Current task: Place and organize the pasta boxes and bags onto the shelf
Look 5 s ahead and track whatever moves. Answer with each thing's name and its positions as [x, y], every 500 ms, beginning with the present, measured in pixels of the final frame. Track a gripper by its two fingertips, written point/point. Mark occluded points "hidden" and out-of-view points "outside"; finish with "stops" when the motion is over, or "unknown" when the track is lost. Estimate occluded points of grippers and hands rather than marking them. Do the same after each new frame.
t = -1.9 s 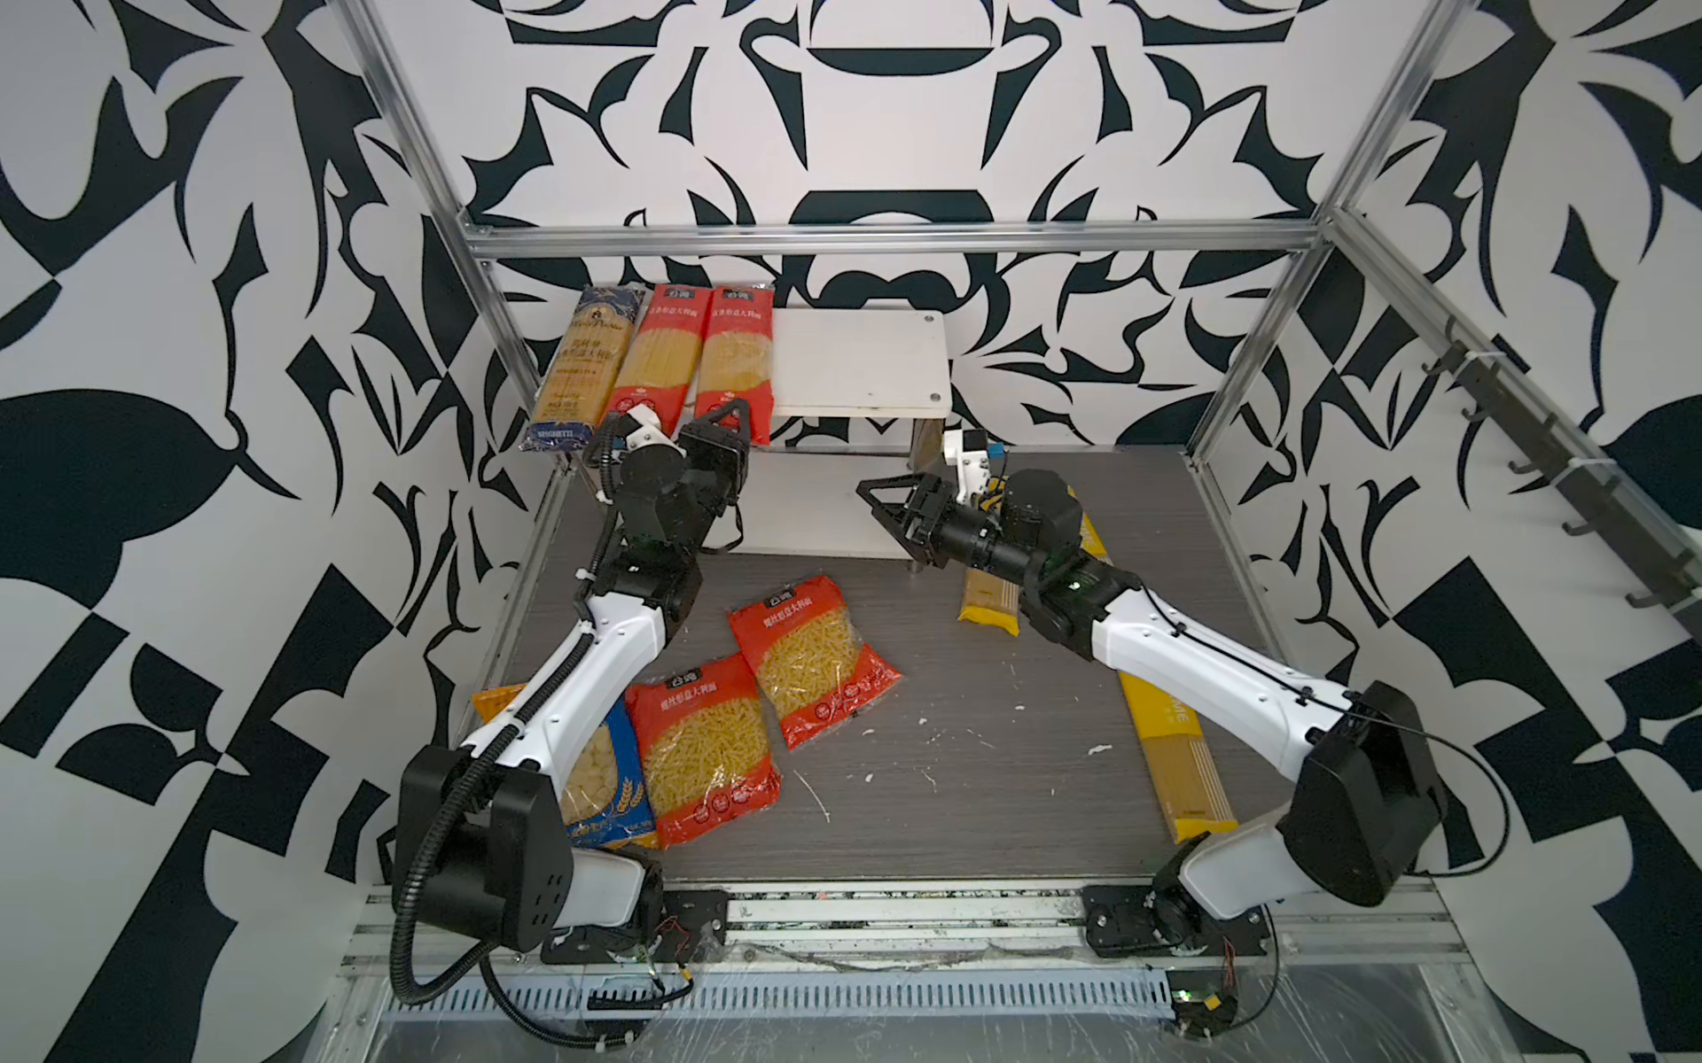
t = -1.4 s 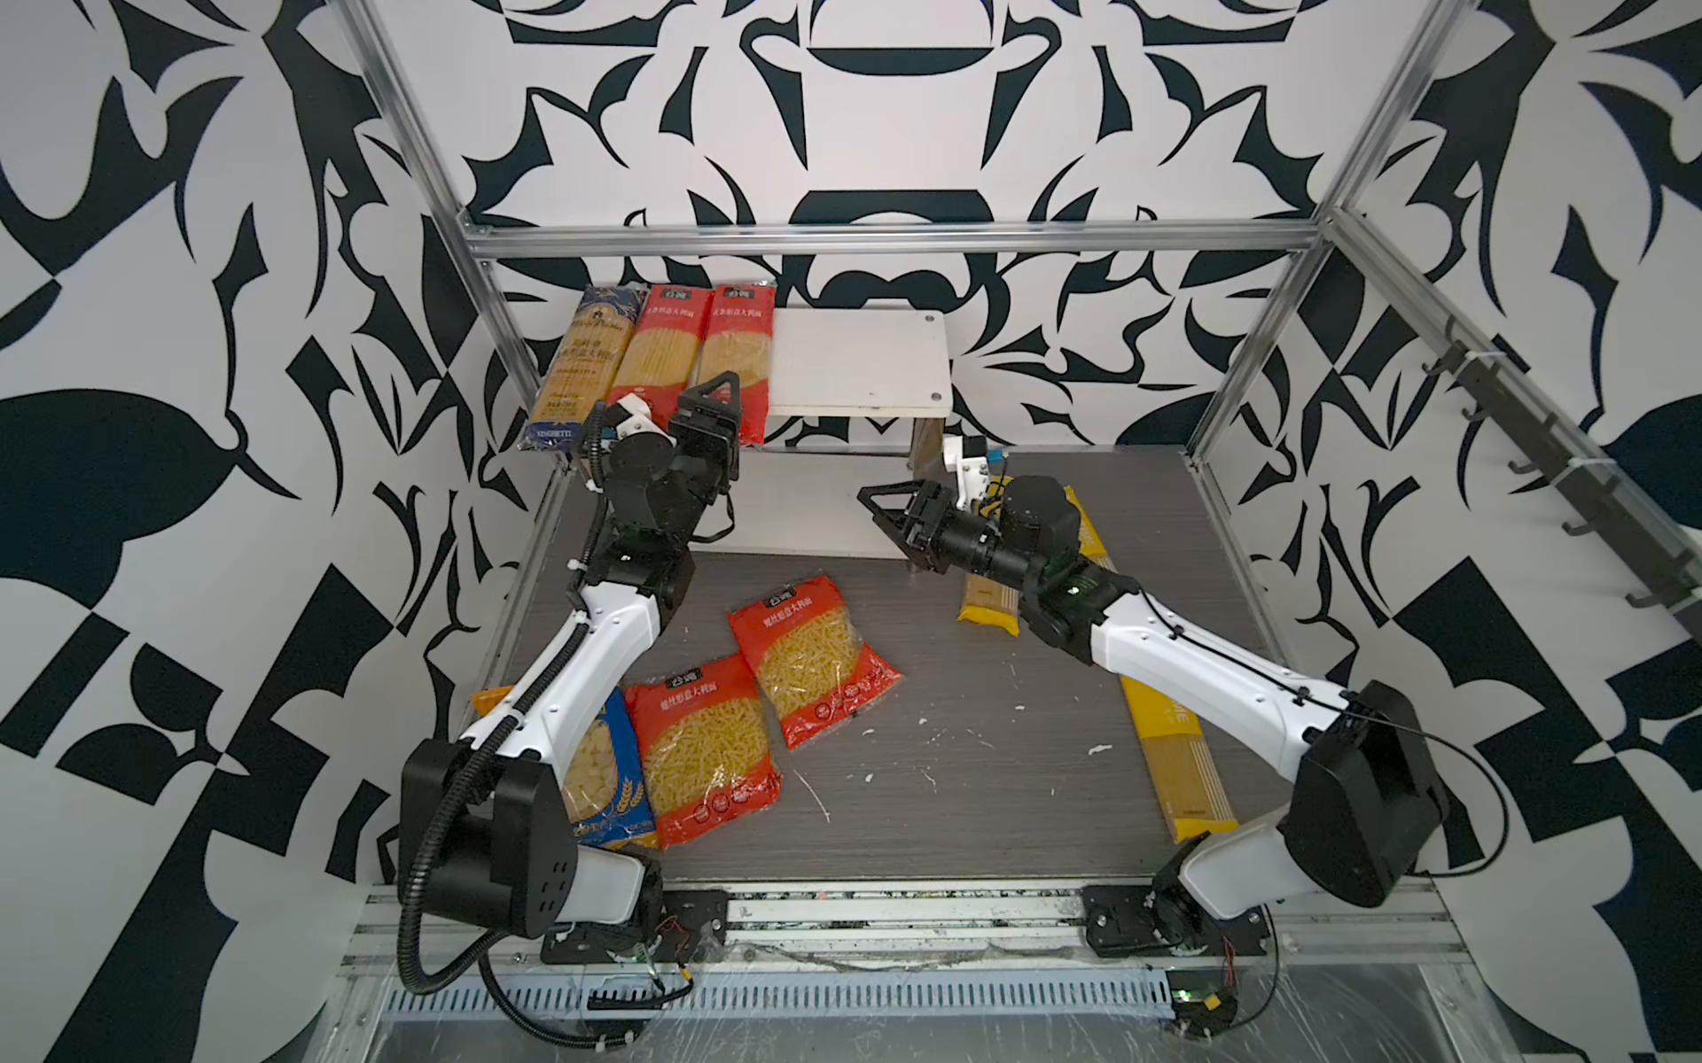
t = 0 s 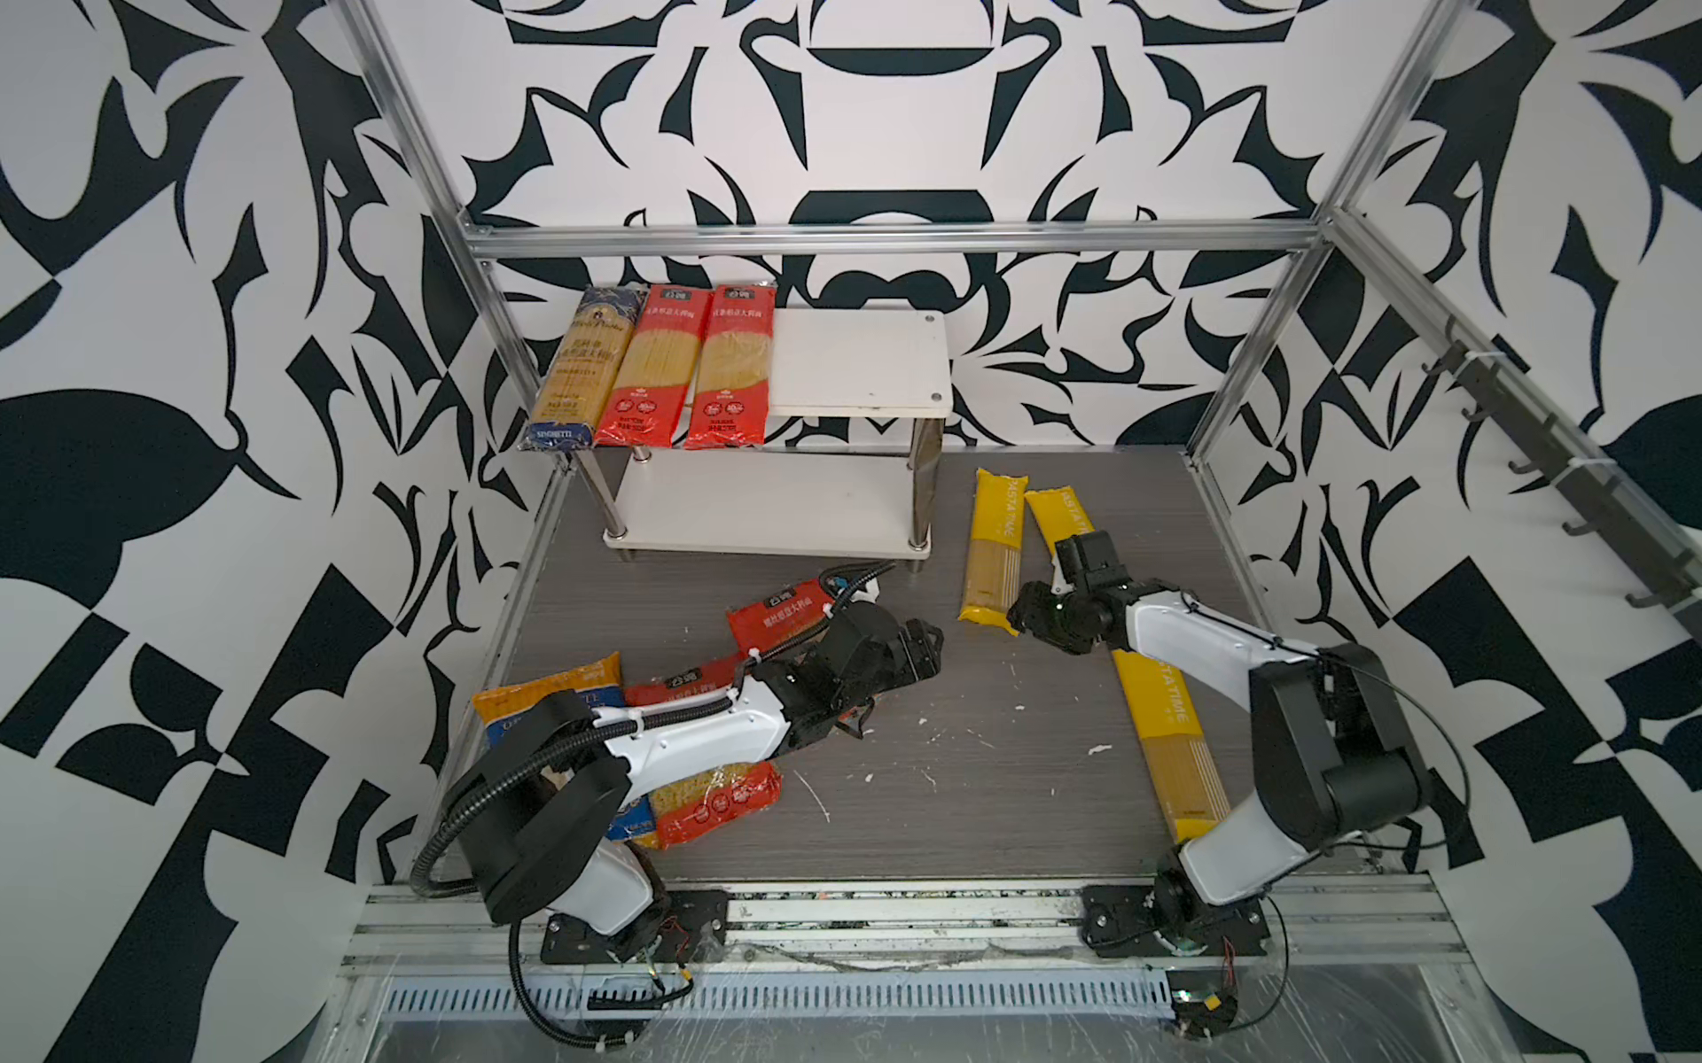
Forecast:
yellow spaghetti bag: [995, 550] [995, 552] [985, 602] [970, 674] [968, 679] [966, 684] [970, 671] [977, 626] [972, 584] [963, 578] [938, 552]
robot's left gripper: [891, 649]/[941, 634] [889, 644]/[939, 630] [888, 641]/[938, 628] [895, 653]/[945, 645] [929, 688]/[971, 686] [940, 687]/[969, 683] [929, 667]/[964, 666] [928, 643]/[957, 648] [962, 606]/[978, 618] [971, 598]/[976, 605] [944, 576]/[950, 578]
robot's right gripper: [1010, 615]/[1042, 630] [998, 608]/[1017, 616] [999, 650]/[1000, 650] [994, 714]/[1017, 724] [999, 633]/[1018, 652] [981, 630]/[984, 632] [988, 623]/[988, 623] [986, 576]/[987, 576] [979, 533]/[979, 532] [974, 523]/[974, 523] [981, 543]/[981, 540]

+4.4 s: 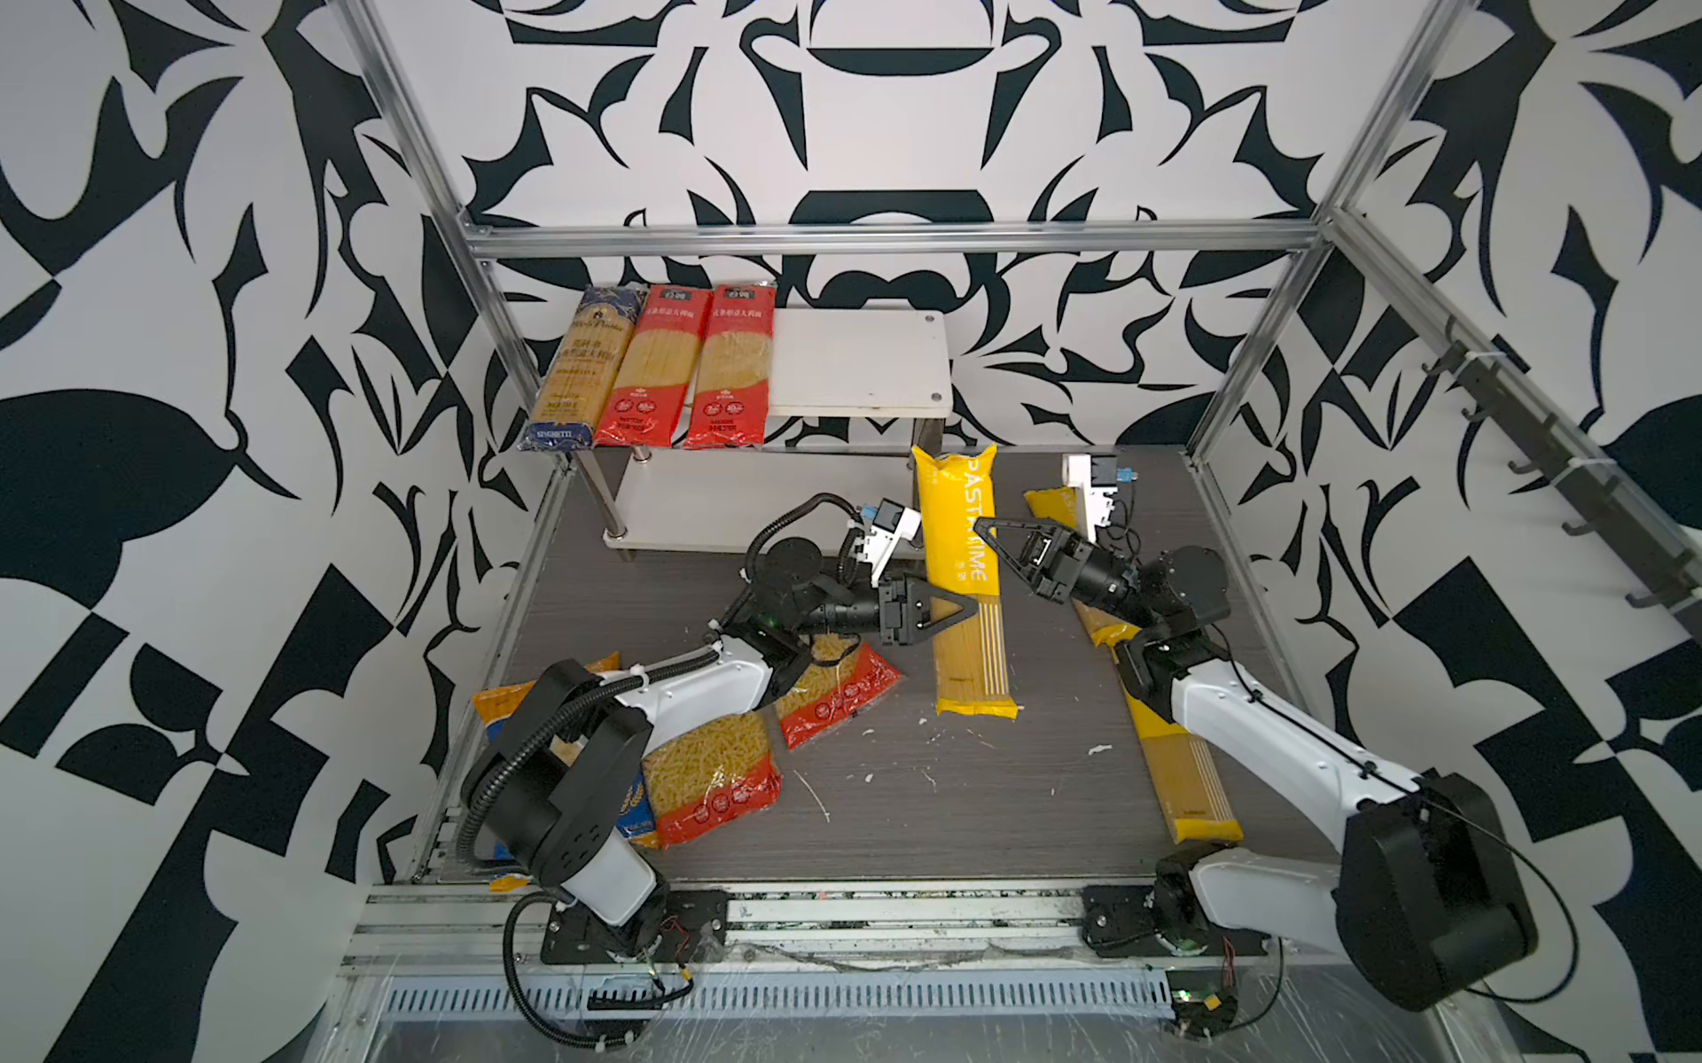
yellow spaghetti bag: [965, 579] [955, 574] [899, 498] [899, 493] [901, 489] [912, 489] [918, 436] [879, 387] [838, 373] [824, 377] [824, 375]
robot's left gripper: [970, 598]/[977, 606] [956, 590]/[961, 593] [905, 496]/[910, 493] [908, 496]/[914, 493] [910, 507]/[916, 504] [920, 506]/[927, 503] [892, 498]/[913, 484] [804, 536]/[830, 514] [775, 536]/[793, 502] [814, 500]/[832, 459] [827, 449]/[839, 422]
robot's right gripper: [974, 525]/[974, 525] [979, 525]/[979, 523] [949, 608]/[958, 605] [926, 615]/[935, 612] [965, 583]/[974, 580] [925, 585]/[927, 585] [916, 535]/[919, 538] [876, 452]/[879, 459] [807, 420]/[814, 437] [874, 431]/[882, 456] [913, 466]/[922, 491]

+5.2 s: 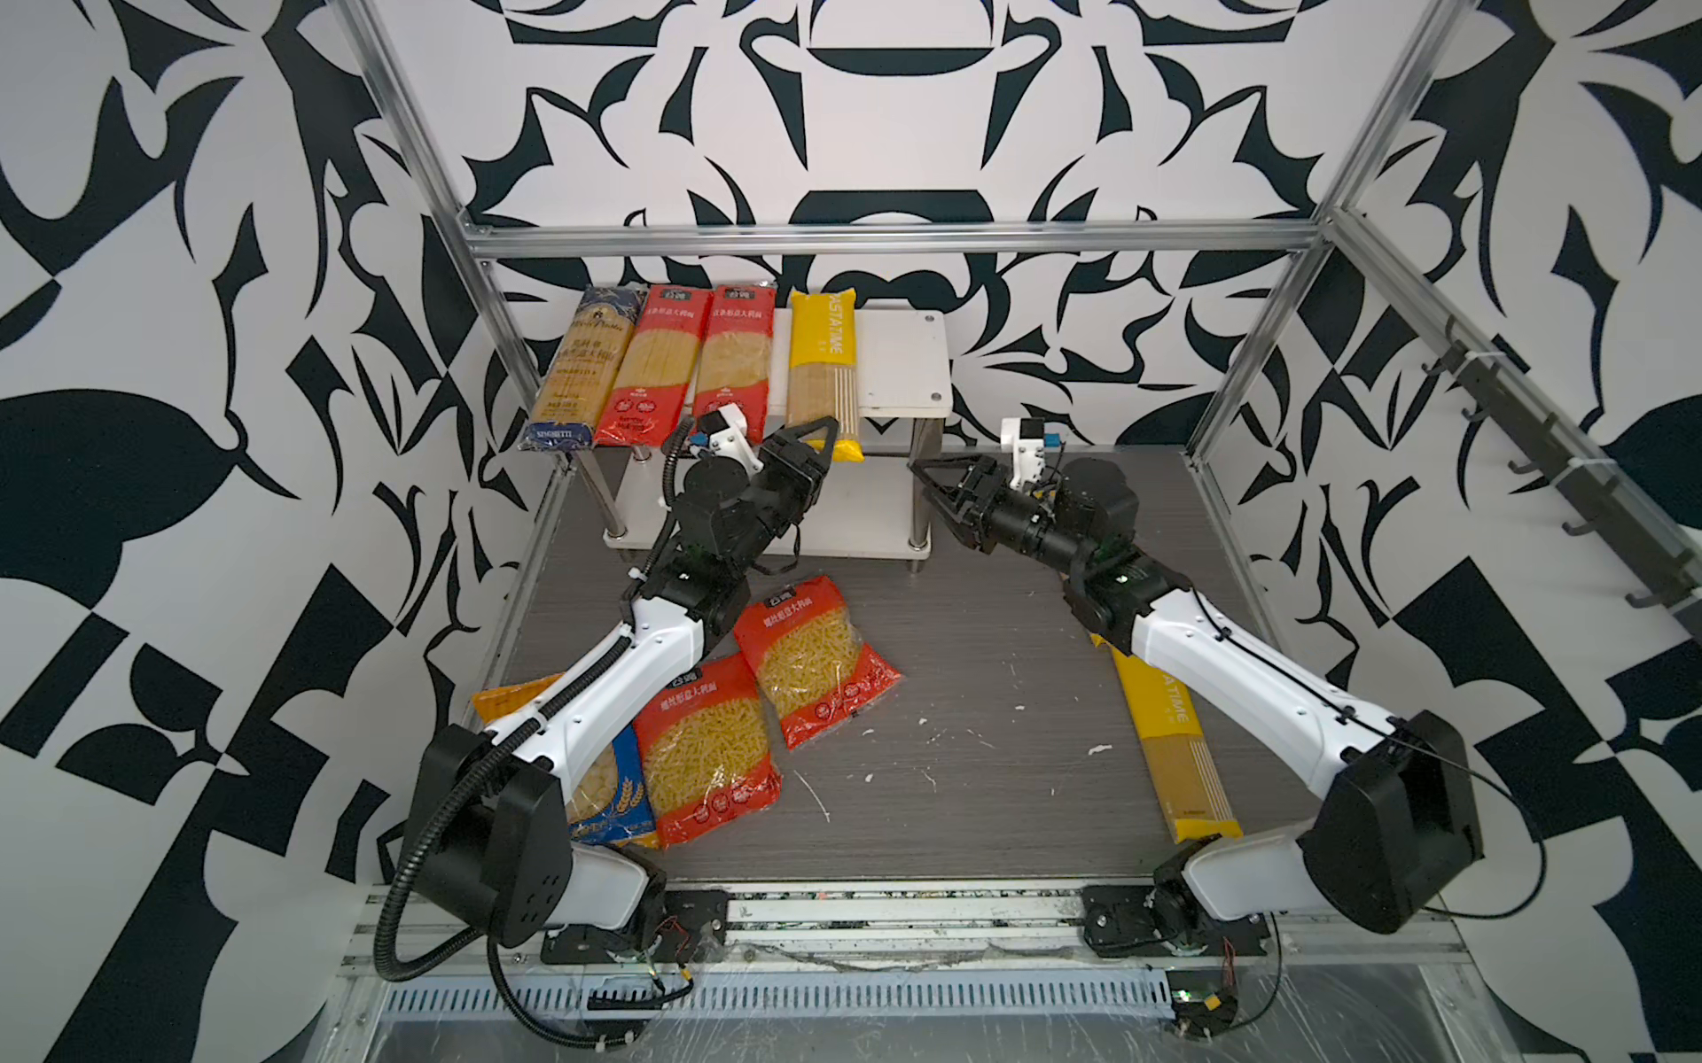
yellow spaghetti bag: [1085, 563] [1085, 563] [1085, 563] [1085, 563] [1085, 563] [1085, 563] [1080, 564] [1045, 578] [1005, 670] [989, 710] [989, 710]
robot's left gripper: [826, 437]/[831, 419] [810, 429]/[812, 416] [794, 435]/[800, 395] [840, 478]/[864, 442] [892, 606]/[944, 595] [896, 653]/[954, 651] [885, 653]/[946, 652] [880, 648]/[940, 646] [879, 643]/[939, 639] [926, 656]/[984, 661] [945, 681]/[1001, 680]
robot's right gripper: [913, 466]/[922, 491] [914, 468]/[922, 491] [914, 476]/[923, 499] [956, 503]/[970, 524] [1041, 573]/[1073, 594] [1099, 569]/[1140, 592] [1091, 572]/[1124, 592] [1046, 592]/[1058, 598] [1006, 683]/[1015, 687] [1036, 680]/[1066, 697] [1041, 676]/[1069, 693]

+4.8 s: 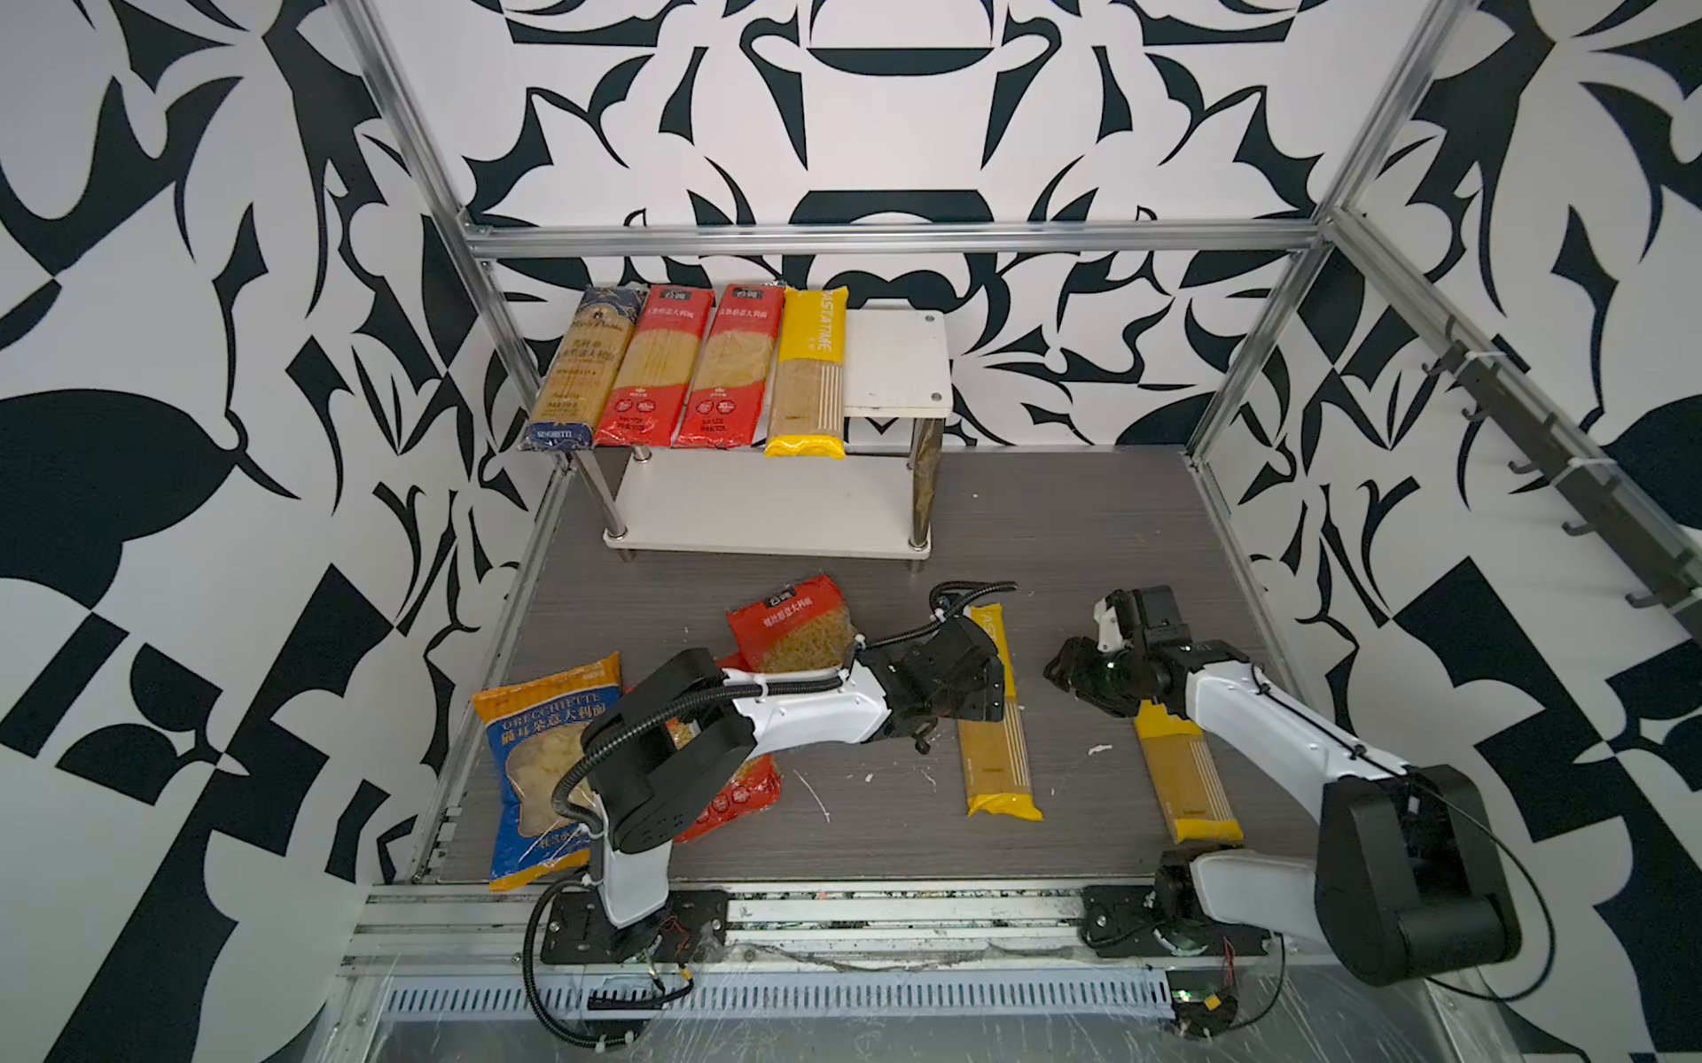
yellow spaghetti bag: [989, 710] [989, 710] [989, 710] [984, 713] [987, 703] [986, 638] [972, 593] [952, 548] [942, 503] [936, 455] [916, 408]
robot's left gripper: [944, 680]/[1002, 685] [929, 685]/[983, 679] [937, 695]/[974, 688] [947, 684]/[965, 678] [929, 673]/[964, 670] [936, 642]/[975, 660] [974, 599]/[990, 614] [962, 576]/[970, 579] [954, 510]/[961, 507] [925, 488]/[950, 469] [827, 551]/[859, 531]
robot's right gripper: [1045, 673]/[1076, 689] [1020, 701]/[1048, 718] [1000, 668]/[1027, 688] [977, 645]/[983, 648] [987, 629]/[988, 630] [991, 570]/[991, 569] [978, 517]/[978, 517] [988, 547]/[994, 544] [970, 596]/[979, 593] [958, 547]/[959, 548] [937, 439]/[939, 442]

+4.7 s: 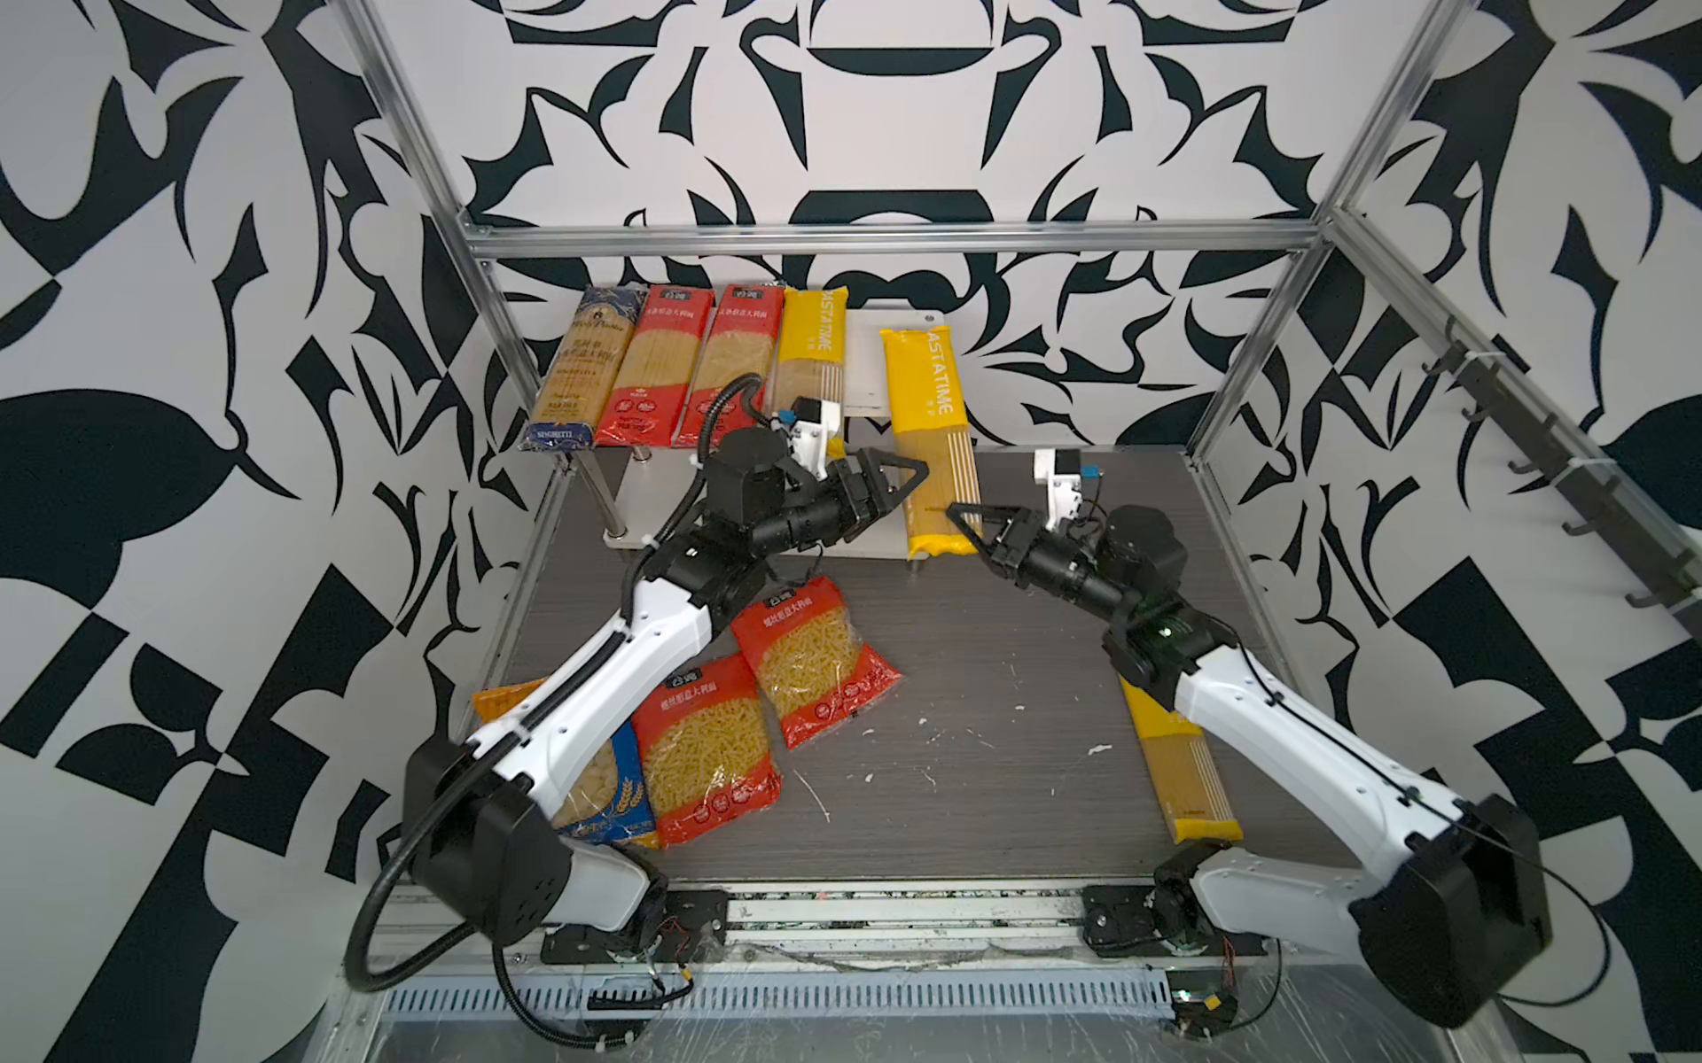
yellow spaghetti bag: [808, 372] [808, 372] [795, 370] [777, 366] stops
yellow spaghetti bag: [933, 438] [907, 393] [863, 373] [841, 369] stops
yellow spaghetti bag: [1173, 739] [1173, 739] [1173, 739] [1173, 739] [1173, 739] [1173, 739] [1165, 736] [1136, 725] [1039, 680] [1016, 670] [992, 678]
robot's left gripper: [899, 493]/[929, 471] [809, 580]/[844, 558] [802, 588]/[839, 566] [801, 590]/[837, 569] [810, 592]/[844, 572] [891, 623]/[935, 618] [970, 661]/[1017, 665] [977, 660]/[1023, 664] [960, 662]/[1005, 661] [964, 691]/[1004, 683] [953, 691]/[990, 684]
robot's right gripper: [952, 509]/[953, 511] [926, 428]/[927, 431] [863, 425]/[866, 429] [839, 419]/[842, 423] [833, 426]/[853, 449] [1005, 507]/[1026, 533] [1164, 655]/[1211, 689] [1149, 687]/[1180, 718] [1027, 621]/[1051, 650] [1025, 669]/[1056, 691] [1008, 691]/[1037, 715]

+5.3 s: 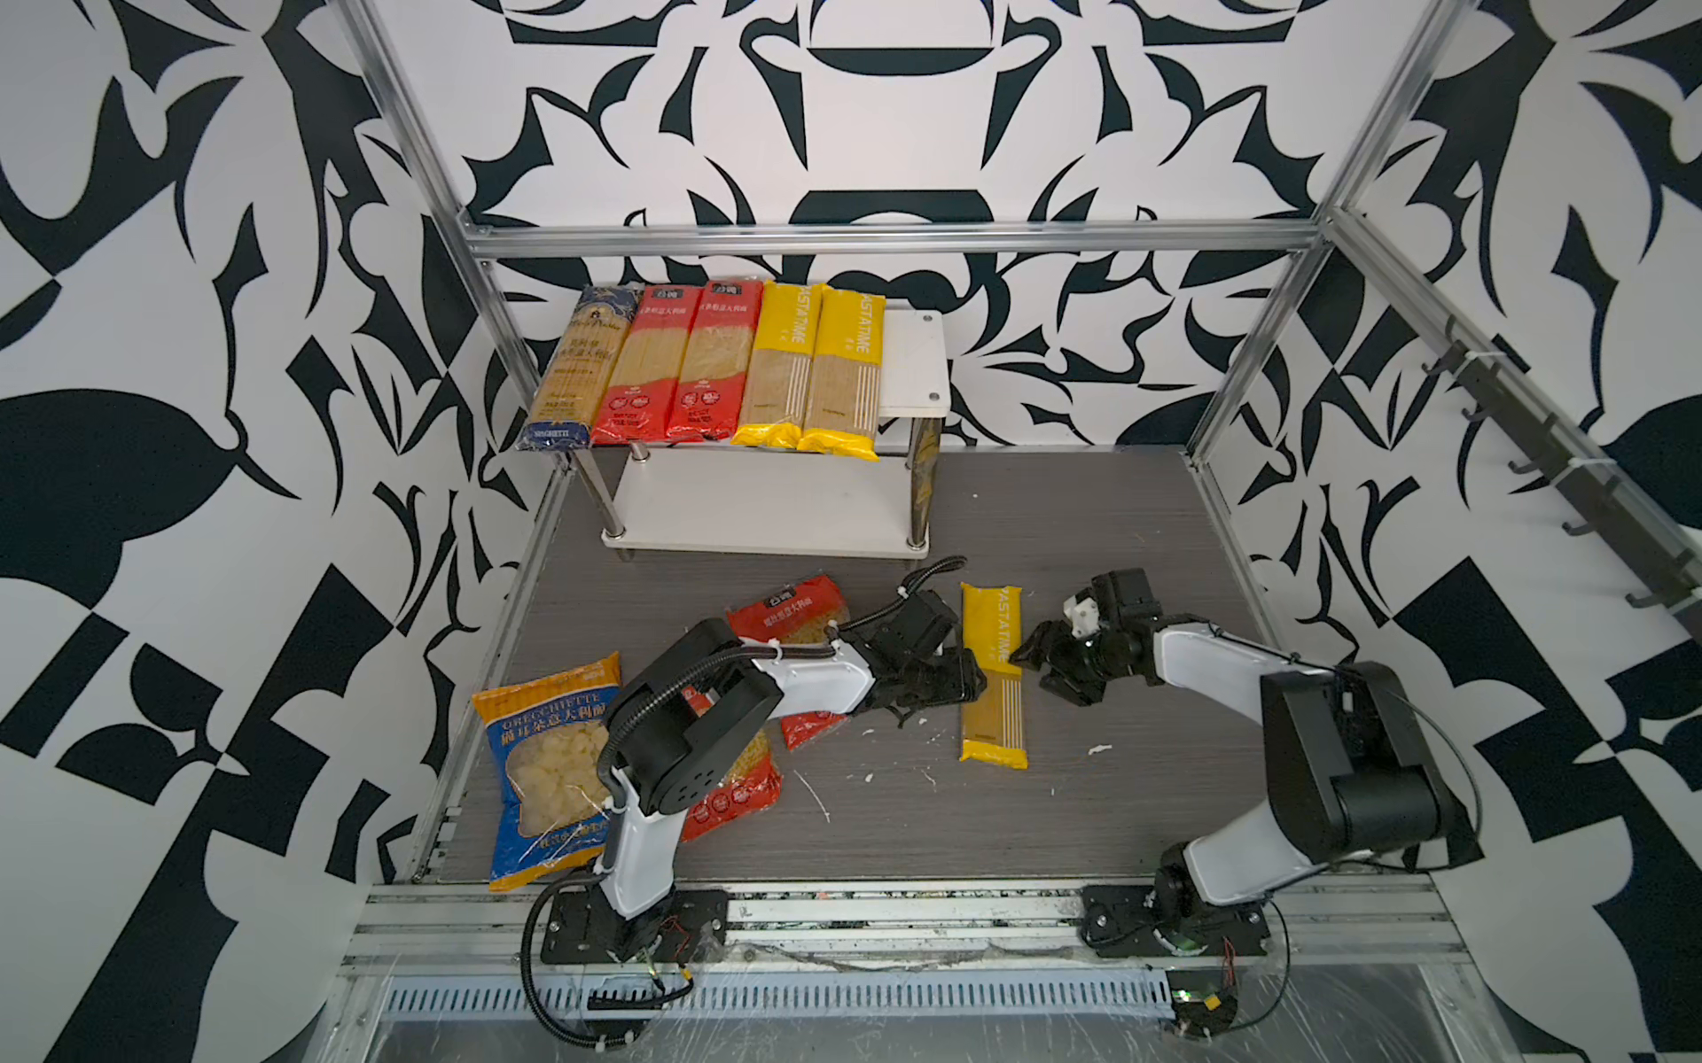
yellow spaghetti bag: [992, 678] [979, 662] [981, 656] [983, 594] [980, 571] [976, 579] [964, 573] [961, 539] [947, 483] [896, 446] [905, 432]
robot's left gripper: [951, 688]/[985, 682] [956, 673]/[969, 670] [946, 651]/[972, 648] [931, 617]/[964, 624] [966, 601]/[985, 611] [983, 583]/[991, 585] [964, 576]/[972, 575] [971, 542]/[978, 539] [957, 489]/[973, 478] [910, 477]/[940, 456] [922, 454]/[935, 443]
robot's right gripper: [1010, 661]/[1039, 684] [986, 637]/[991, 640] [993, 629]/[995, 629] [1003, 566]/[1004, 566] [997, 537]/[997, 537] [994, 547]/[995, 546] [992, 618]/[998, 619] [992, 612]/[994, 612] [996, 553]/[995, 554] [966, 465]/[966, 467] [968, 471]/[968, 471]

